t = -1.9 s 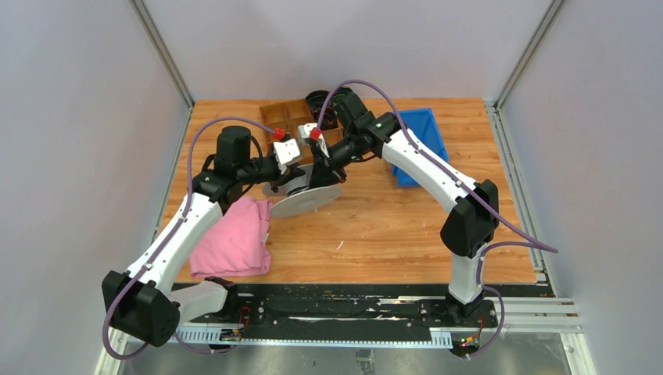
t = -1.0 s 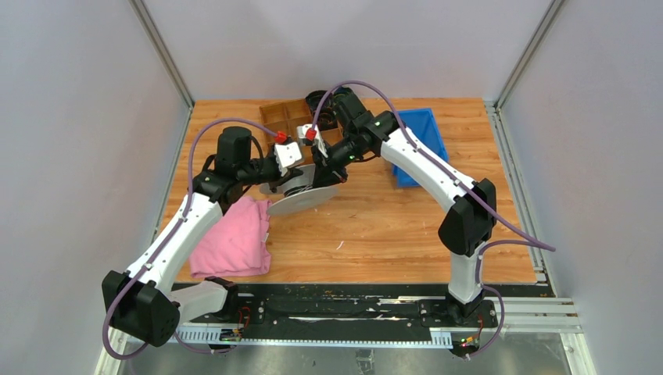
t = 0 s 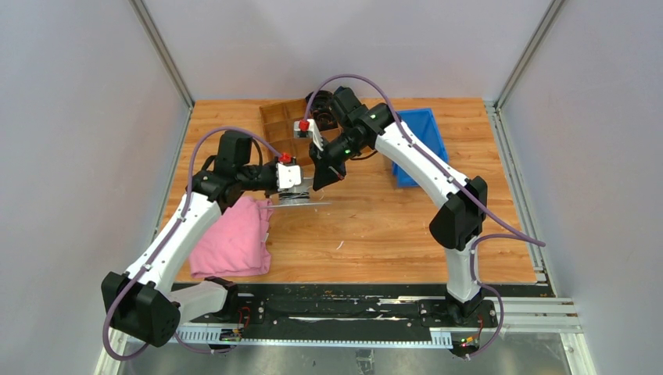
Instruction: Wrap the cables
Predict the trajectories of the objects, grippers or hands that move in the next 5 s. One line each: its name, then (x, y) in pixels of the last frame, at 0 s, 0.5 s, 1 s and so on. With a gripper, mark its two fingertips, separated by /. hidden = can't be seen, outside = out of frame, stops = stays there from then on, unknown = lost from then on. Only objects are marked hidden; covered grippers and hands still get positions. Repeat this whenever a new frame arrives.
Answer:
robot's right gripper: (314, 189)/(314, 188) (318, 200)/(318, 200) (318, 199)/(318, 198) (320, 195)/(320, 195) (316, 185)/(316, 185) (318, 200)/(318, 200) (316, 203)/(316, 203) (318, 202)/(318, 202) (317, 197)/(317, 196) (315, 193)/(316, 193) (318, 202)/(318, 202)

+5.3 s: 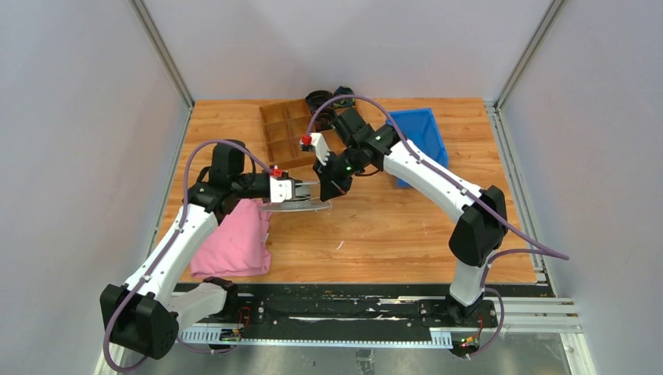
white perforated cable spool: (297, 194) (302, 192) (306, 190) (309, 190) (309, 190) (308, 191) (307, 193) (308, 183) (311, 172) (320, 162) (324, 153)
robot's left gripper: (303, 185)/(303, 185) (306, 182)/(306, 182) (310, 177)/(310, 178) (312, 174)/(312, 174) (312, 175)/(312, 175) (310, 178)/(310, 178) (310, 179)/(310, 179) (309, 175)/(309, 175) (302, 149)/(302, 149) (305, 142)/(305, 142) (307, 133)/(307, 133)
robot's right gripper: (322, 198)/(322, 198) (327, 191)/(327, 190) (328, 191)/(328, 190) (328, 193)/(327, 192) (328, 195)/(328, 192) (335, 194)/(335, 188) (345, 184)/(345, 177) (349, 176)/(351, 170) (350, 180)/(359, 175) (349, 186)/(356, 181) (359, 193)/(362, 189)

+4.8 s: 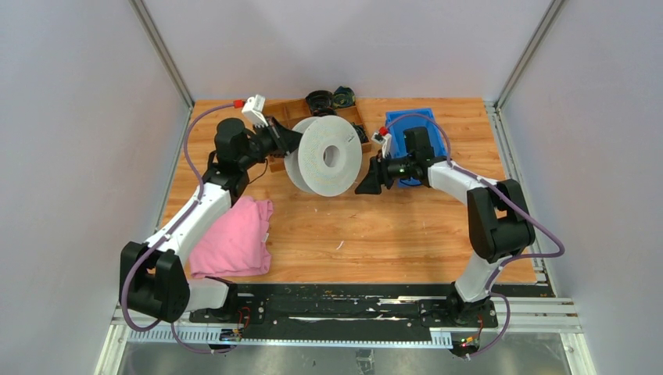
robot's left gripper: (306, 136)/(306, 136) (306, 133)/(306, 133) (302, 139)/(302, 139) (300, 151)/(300, 151) stops
robot's right gripper: (356, 190)/(362, 184) (363, 194)/(364, 193) (360, 189)/(360, 189) (345, 198)/(346, 198) (342, 198)/(343, 197) (343, 197)/(348, 191) (352, 201)/(359, 192) (360, 200)/(367, 190) (363, 193)/(372, 182) (369, 186)/(371, 183) (372, 182)/(379, 174)

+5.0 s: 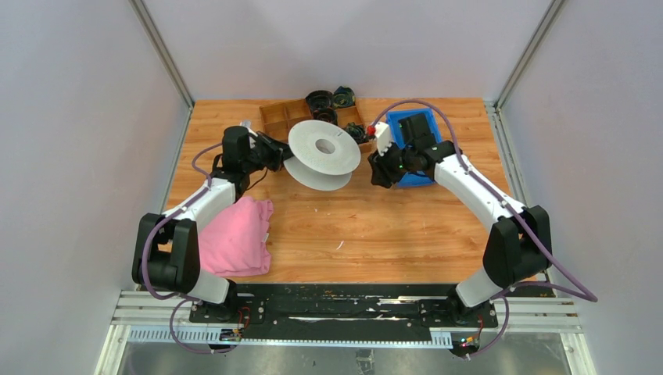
white perforated cable spool: (322, 155) (327, 154) (329, 160) (329, 162) (329, 154) (330, 144) (332, 149) (333, 150) (333, 146) (330, 137) (328, 137)
robot's left gripper: (301, 149)/(301, 149) (309, 142)/(309, 142) (312, 146)/(312, 146) (314, 147)/(314, 147) (312, 141)/(312, 141) (311, 130)/(311, 130) (314, 134)/(314, 134) (315, 135)/(315, 135) (314, 132)/(314, 132) (309, 125)/(309, 125) (307, 126)/(307, 126)
robot's right gripper: (373, 182)/(379, 174) (375, 165)/(385, 157) (381, 154)/(390, 138) (378, 155)/(382, 144) (375, 163)/(375, 163) (374, 161)/(378, 151) (375, 153)/(378, 131) (373, 150)/(374, 140) (372, 158)/(372, 158) (365, 152)/(365, 152) (357, 146)/(357, 146)

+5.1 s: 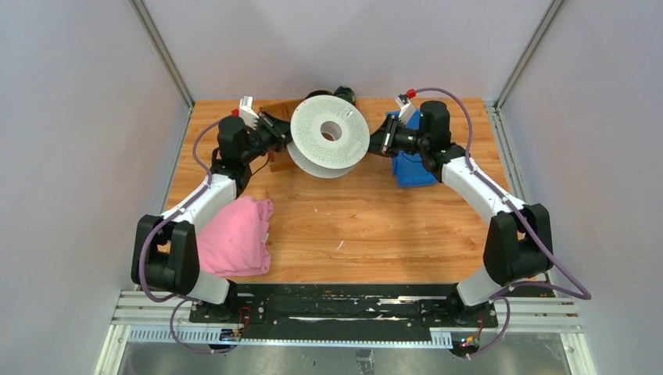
white perforated cable spool: (328, 137) (332, 135) (333, 132) (334, 131) (329, 128) (329, 127) (329, 127) (327, 126) (327, 126) (326, 125) (322, 124)
robot's left gripper: (307, 127)/(307, 127) (311, 125)/(311, 125) (311, 122)/(311, 122) (311, 120)/(311, 120) (305, 118)/(305, 117) (306, 117)/(306, 117) (307, 116)/(307, 116) (305, 115)/(305, 115) (304, 116)/(304, 115) stops

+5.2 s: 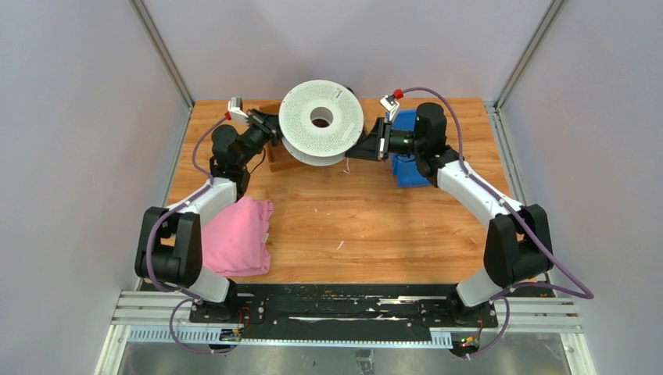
white perforated cable spool: (321, 123) (319, 122) (316, 122) (317, 121) (318, 123) (318, 124) (316, 123) (318, 130) (314, 141) (310, 152) (305, 153)
robot's left gripper: (299, 115)/(299, 115) (295, 120)/(295, 120) (294, 119)/(294, 119) (296, 116)/(296, 116) (294, 117)/(294, 116) (297, 119)/(297, 119) (295, 119)/(295, 119) (295, 125)/(295, 125) (287, 127)/(287, 127) (296, 132)/(296, 132) (306, 135)/(306, 135)
robot's right gripper: (345, 154)/(346, 154) (330, 155)/(330, 155) (319, 151)/(319, 151) (316, 149)/(316, 151) (329, 152)/(331, 155) (346, 158)/(351, 160) (353, 163)/(356, 163) (345, 166)/(345, 166) (310, 172)/(310, 172) (301, 163)/(302, 162) (305, 161)/(305, 160)

